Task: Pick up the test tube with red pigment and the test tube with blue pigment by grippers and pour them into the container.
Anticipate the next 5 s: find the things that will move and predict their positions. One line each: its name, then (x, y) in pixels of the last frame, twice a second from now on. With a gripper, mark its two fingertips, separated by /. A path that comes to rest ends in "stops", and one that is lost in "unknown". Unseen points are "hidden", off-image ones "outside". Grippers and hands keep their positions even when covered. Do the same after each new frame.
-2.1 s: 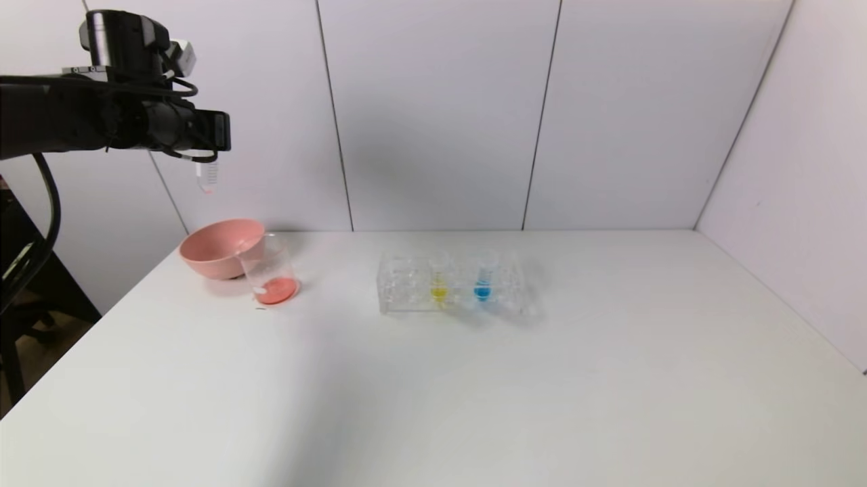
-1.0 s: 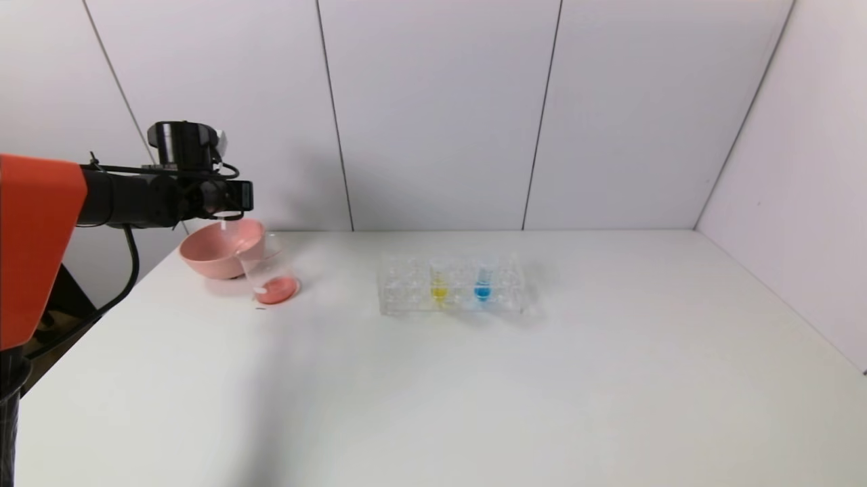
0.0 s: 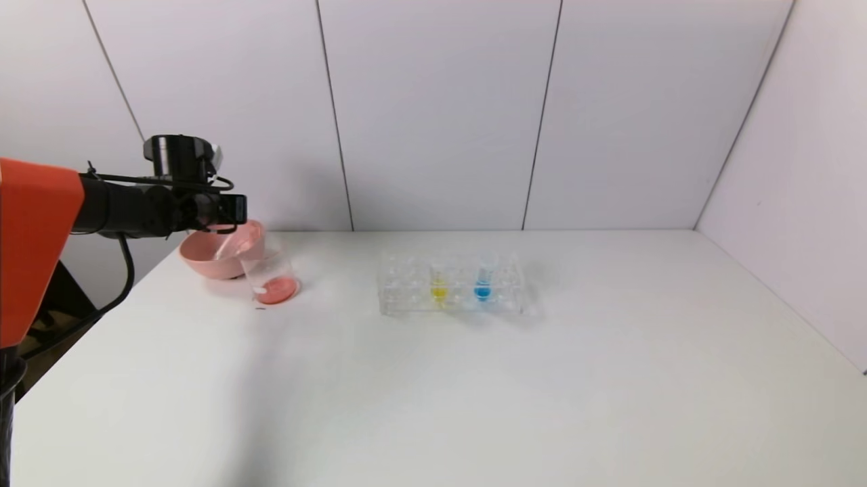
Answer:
robot's left gripper: (214, 208)/(238, 209) (196, 201)/(251, 201) (187, 182)/(246, 181) (201, 170)/(266, 172) (226, 187)/(295, 194) (278, 211)/(347, 231) (320, 222)/(391, 249) (386, 239)/(463, 262) (449, 278)/(523, 301) (467, 287)/(535, 304) (462, 279)/(527, 291)

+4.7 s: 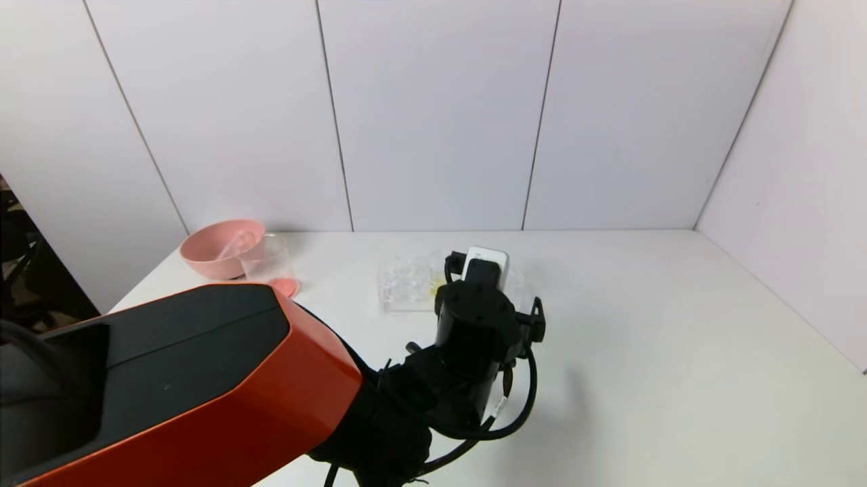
robot's left gripper: (466, 286)/(532, 301) (462, 275)/(526, 287) (460, 268)/(523, 277) (462, 264)/(524, 273) (464, 261)/(525, 269) (466, 260)/(526, 268) (468, 263)/(528, 271) (470, 265)/(529, 274) (469, 261)/(527, 269) (465, 261)/(522, 269) (468, 262)/(519, 269)

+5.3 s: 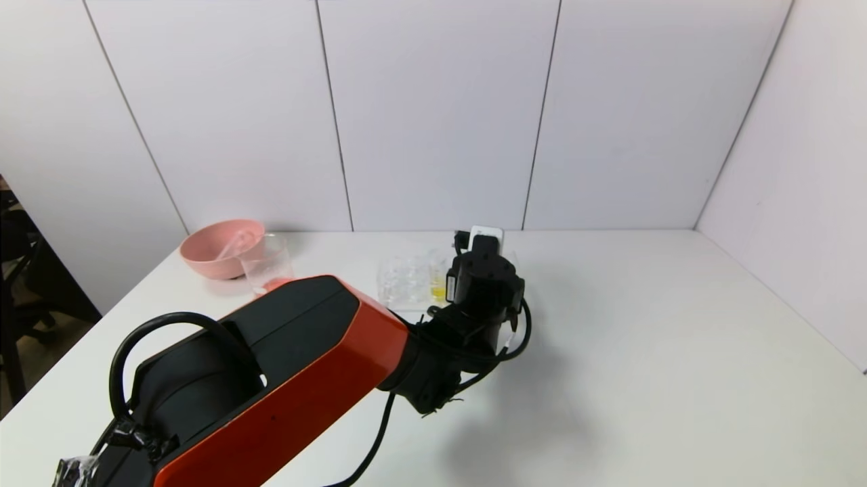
test tube with blue pigment: hidden hidden hidden hidden hidden hidden hidden hidden hidden (286, 169) (236, 168)
robot's left gripper: (481, 264)/(504, 267) (484, 265)/(498, 266) (483, 263)/(497, 265) (483, 250)/(497, 252) (483, 237)/(497, 238) (483, 222)/(497, 224) (475, 195)/(491, 196) (431, 165)/(447, 166) (370, 147)/(386, 147) (297, 145)/(313, 145) (233, 145)/(250, 144)

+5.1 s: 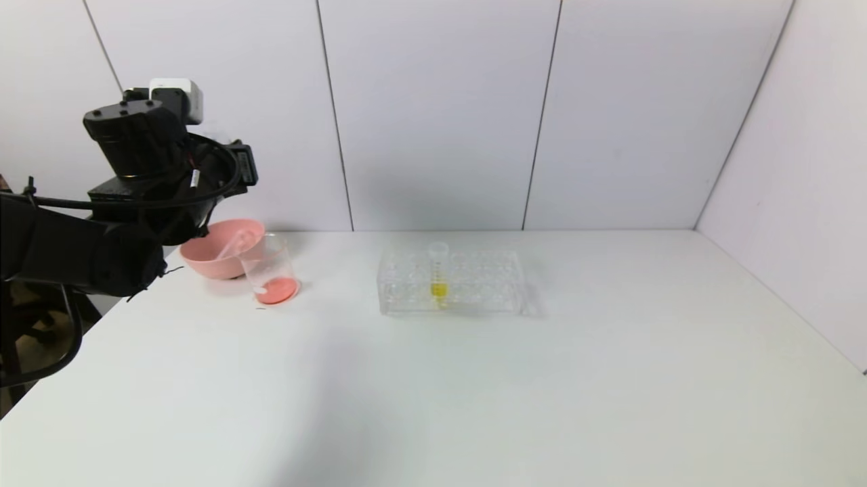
test tube with blue pigment: (219, 168) (199, 172) (179, 175) (163, 178) (167, 178) (172, 178) (185, 182) (190, 188) (190, 200) (193, 199) (188, 211)
robot's left gripper: (217, 145)/(234, 144) (171, 156)/(188, 156) (164, 164)/(181, 163) (160, 162)/(176, 162) (161, 155)/(177, 156) (171, 158)/(185, 163) (188, 164)/(200, 172) (197, 172)/(208, 181) (198, 184)/(206, 195) (205, 183)/(211, 195) (203, 198)/(207, 211)

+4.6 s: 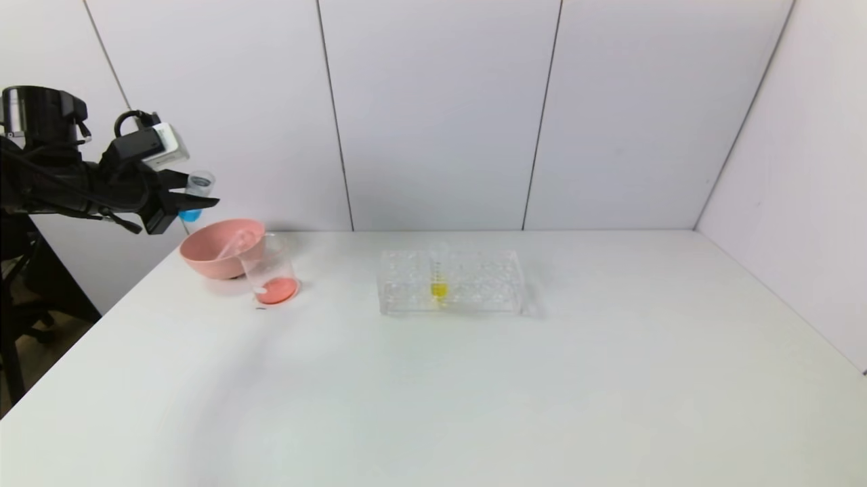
test tube with blue pigment: (194, 202) (187, 213) (187, 221) (180, 229) (181, 231) (186, 231) (189, 231) (193, 230) (198, 230) (206, 227) (209, 229)
robot's left gripper: (206, 187)/(212, 199) (201, 201)/(204, 214) (202, 210)/(203, 223) (197, 222)/(197, 235) (193, 227)/(192, 240) (202, 225)/(201, 238) (210, 224)/(208, 237) (210, 225)/(208, 238) (208, 226)/(206, 239) (217, 225)/(216, 238) (217, 226)/(216, 239)

